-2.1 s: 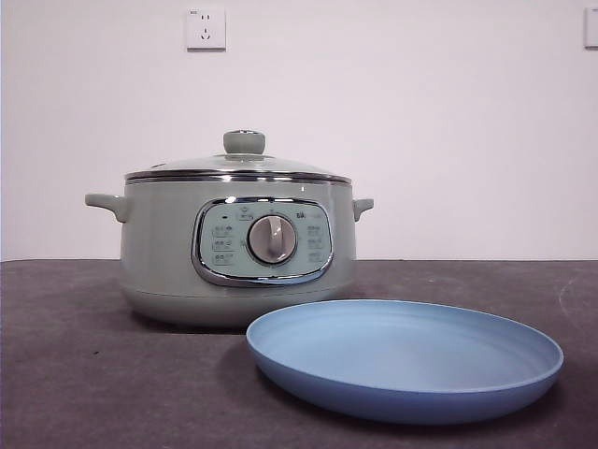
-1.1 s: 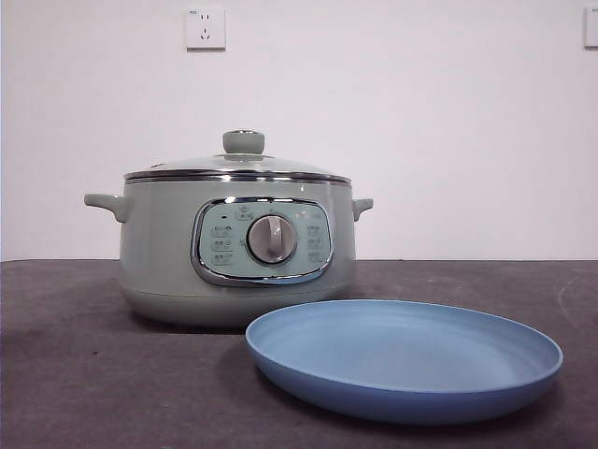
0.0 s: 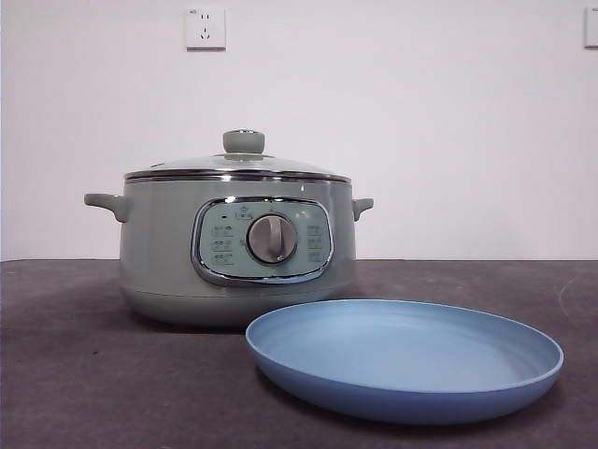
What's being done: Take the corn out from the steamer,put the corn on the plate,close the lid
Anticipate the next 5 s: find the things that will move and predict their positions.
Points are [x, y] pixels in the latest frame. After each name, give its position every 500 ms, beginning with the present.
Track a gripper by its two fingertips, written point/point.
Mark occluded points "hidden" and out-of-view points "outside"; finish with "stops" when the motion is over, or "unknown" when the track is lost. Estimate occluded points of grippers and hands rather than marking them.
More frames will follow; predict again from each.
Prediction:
glass lid with green knob: [237, 166] [237, 166] [237, 166] [237, 166] [237, 166] [237, 166] [237, 166] [232, 150] hidden hidden hidden
left gripper: outside outside outside [149, 41]/[215, 0] [174, 80]/[237, 50] [218, 147]/[277, 137] [227, 152]/[268, 152] [221, 128]/[262, 127] outside outside outside
right gripper: outside outside outside outside outside outside outside outside outside [312, 13]/[376, 81] [233, 72]/[305, 117]

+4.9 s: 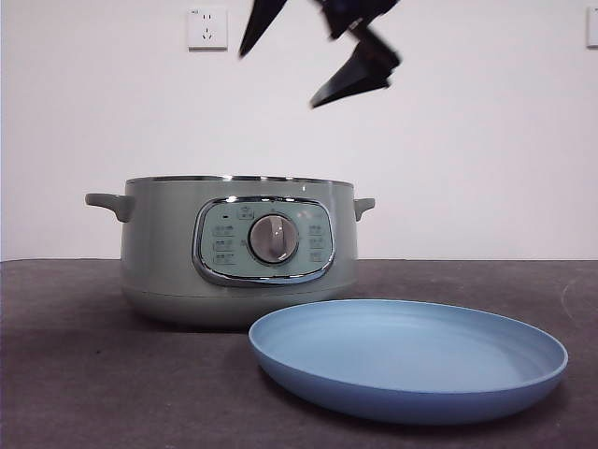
yellow corn cob: hidden hidden hidden [274, 62] hidden hidden [446, 225] [421, 329] [420, 342] stops
right gripper: [240, 57]/[311, 106] [186, 182]/[263, 196] [199, 245]/[260, 254] [231, 112]/[277, 107] outside outside [384, 223]/[435, 210] [365, 323]/[417, 309] [355, 310]/[434, 317] outside outside

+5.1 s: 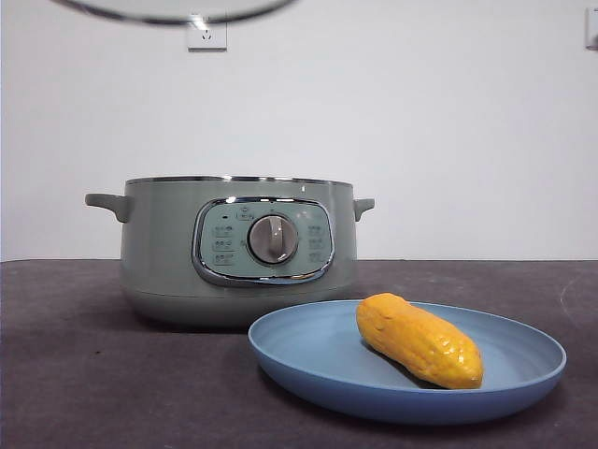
glass lid with green knob: [176, 2] [227, 61] [245, 139] [236, 159] [235, 162] stops
left gripper: outside [212, 34]/[259, 32] [234, 117]/[275, 116] [227, 143]/[266, 142] [226, 148]/[266, 147] [227, 150]/[268, 149] [227, 152]/[268, 152] [224, 148]/[269, 146] [213, 108]/[261, 98] [199, 59]/[244, 42] outside

